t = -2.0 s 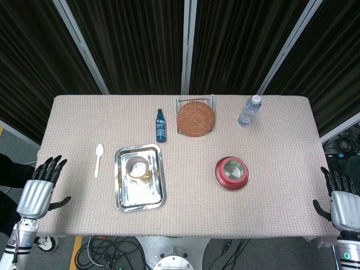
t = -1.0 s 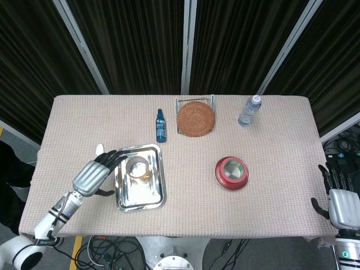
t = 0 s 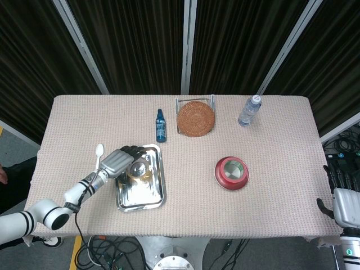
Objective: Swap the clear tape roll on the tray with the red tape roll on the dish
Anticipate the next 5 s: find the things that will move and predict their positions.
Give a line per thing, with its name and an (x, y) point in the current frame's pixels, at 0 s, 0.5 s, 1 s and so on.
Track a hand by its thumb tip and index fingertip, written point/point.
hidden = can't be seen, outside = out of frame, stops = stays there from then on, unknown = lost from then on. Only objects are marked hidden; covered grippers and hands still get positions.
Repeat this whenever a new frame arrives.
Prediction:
clear tape roll: (137, 168) (138, 169) (145, 169) (171, 162) (188, 156) stops
red tape roll: (233, 170) (233, 170) (233, 170) (233, 170) (233, 170) (233, 170) (233, 170) (233, 170) (233, 170) (231, 170) (215, 176)
left robot hand: (126, 182)/(146, 152) (126, 179)/(143, 157) (132, 179)/(150, 156) (161, 171)/(179, 148) (179, 166)/(197, 143) (171, 167)/(190, 141) (132, 171)/(144, 139) (95, 188)/(97, 153) (79, 194)/(77, 159) (77, 194)/(74, 159) (74, 195)/(69, 159)
right robot hand: (318, 199)/(324, 165) (319, 200)/(325, 167) (322, 201)/(329, 170) (328, 201)/(338, 170) (332, 202)/(343, 172) (327, 202)/(337, 170) (299, 198)/(302, 161) (260, 190)/(249, 154) (239, 187)/(223, 153) (235, 186)/(220, 156) (221, 191)/(204, 164)

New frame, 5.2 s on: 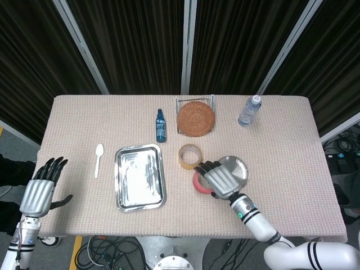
clear tape roll: (190, 156) (190, 156) (190, 156) (190, 156) (190, 156) (194, 156) (211, 155) (235, 168) stops
red tape roll: (206, 181) (191, 186) (187, 188) stops
left robot hand: (73, 195)/(67, 160) (69, 197)/(63, 161) (68, 197)/(61, 161) (68, 197)/(62, 161) (68, 196)/(62, 160) (65, 196)/(59, 160) (69, 197)/(64, 160) (74, 197)/(70, 161) (75, 197)/(73, 161) (101, 199)/(107, 164) (150, 208)/(171, 179)
right robot hand: (212, 195)/(194, 168) (198, 199)/(176, 172) (198, 193)/(175, 164) (200, 180)/(178, 150) (196, 171)/(176, 143) (199, 170)/(180, 142) (216, 168)/(197, 138) (240, 182)/(223, 151) (240, 187)/(223, 154) (256, 174)/(248, 136) (290, 170)/(298, 129)

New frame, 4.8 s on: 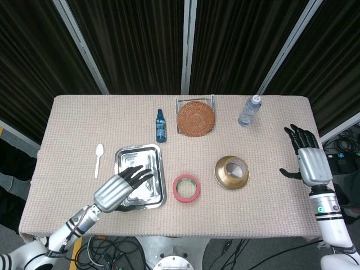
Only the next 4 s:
red tape roll: (186, 188) (186, 188) (186, 188) (186, 188) (181, 182) (145, 168) stops
left robot hand: (136, 206)/(154, 175) (170, 209)/(197, 186) (175, 200)/(202, 178) (176, 200)/(201, 182) (171, 194)/(196, 174) (135, 179)/(155, 157) (137, 184)/(155, 159) (120, 181)/(131, 151) (59, 191)/(51, 157)
right robot hand: (280, 169)/(284, 128) (305, 172)/(318, 132) (310, 176)/(325, 135) (310, 176)/(326, 135) (310, 176)/(325, 135) (306, 176)/(319, 136) (303, 177)/(315, 137) (308, 183)/(322, 143) (319, 205)/(332, 169)

